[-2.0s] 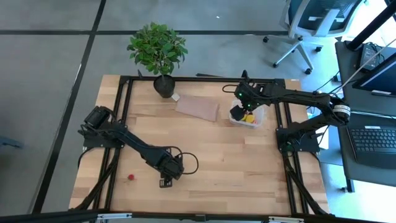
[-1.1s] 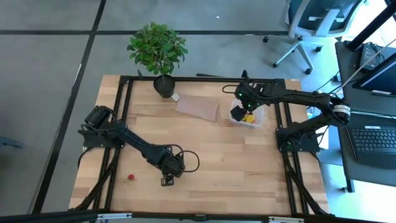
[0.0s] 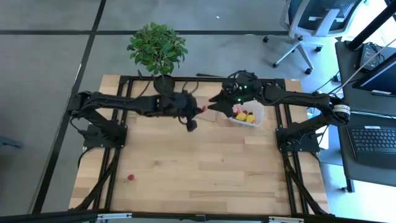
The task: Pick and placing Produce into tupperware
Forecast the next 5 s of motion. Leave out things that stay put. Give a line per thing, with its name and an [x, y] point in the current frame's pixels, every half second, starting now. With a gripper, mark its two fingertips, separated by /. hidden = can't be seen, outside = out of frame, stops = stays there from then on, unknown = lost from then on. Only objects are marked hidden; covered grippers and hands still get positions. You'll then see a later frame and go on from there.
small pinkish-red fruit: [204, 108] [209, 98] [209, 97] [208, 96] [207, 96] [207, 96] [207, 97] [209, 95] stops
robot's left gripper: [203, 110]/[203, 110] [207, 101]/[207, 101] [208, 100]/[208, 100] [208, 100]/[208, 100] [208, 101]/[208, 101] [208, 102]/[208, 102] [209, 103]/[209, 103] [209, 99]/[209, 99] [210, 99]/[210, 99] [210, 98]/[210, 98] [209, 95]/[210, 96]
robot's right gripper: [208, 109]/[209, 102] [206, 102]/[208, 94] [206, 99]/[207, 94] [206, 98]/[207, 96] [206, 98]/[207, 95] [206, 98]/[207, 95] [205, 97]/[206, 93] [205, 99]/[206, 94] [204, 97]/[205, 93] [205, 95]/[205, 93] [205, 94]/[205, 92]

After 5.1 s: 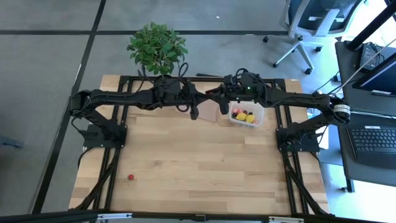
robot's left gripper: [209, 96]/[209, 96] [203, 103]/[204, 105] [196, 108]/[196, 111] [186, 117]/[187, 122] [151, 140]/[155, 150] [134, 167]/[140, 176] [129, 173]/[136, 181] [128, 172]/[135, 180] [129, 175]/[133, 181] [129, 175]/[133, 180] [132, 175]/[134, 179]
robot's right gripper: [205, 95]/[206, 92] [216, 104]/[217, 102] [240, 112]/[242, 109] [238, 112]/[243, 108] [235, 111]/[240, 106] [229, 107]/[234, 102] stops

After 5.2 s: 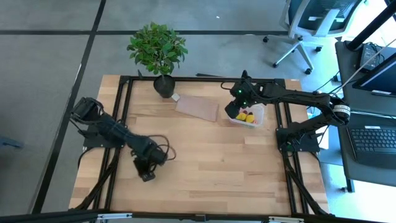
small red berry: hidden hidden [200, 109] [203, 105] [205, 102] [206, 102] hidden hidden hidden hidden hidden
robot's left gripper: [140, 173]/[142, 176] [178, 140]/[179, 144] [201, 107]/[202, 111] [204, 102]/[205, 107] [207, 99]/[208, 104] stops
robot's right gripper: [227, 107]/[232, 103] [217, 111]/[221, 108] [210, 107]/[214, 105] [207, 102]/[210, 100] [206, 100]/[209, 99] [205, 101]/[208, 99] [205, 101]/[207, 99] [206, 100]/[207, 99] [206, 100]/[207, 99] [216, 105]/[218, 104] [241, 113]/[244, 112]

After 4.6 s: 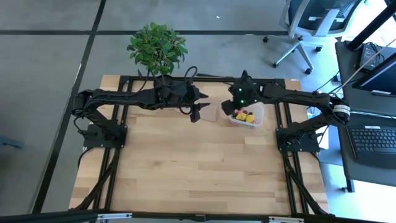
robot's left gripper: [208, 96]/[209, 102] [207, 97]/[208, 103] [202, 100]/[203, 104] [170, 94]/[171, 97] [156, 99]/[157, 101] [154, 102]/[155, 103] stops
robot's right gripper: [221, 108]/[223, 108] [241, 113]/[244, 111] [239, 114]/[246, 110] [242, 98]/[248, 93] [245, 96]/[250, 91] [252, 100]/[255, 95] [253, 103]/[256, 98] [251, 106]/[254, 100] stops

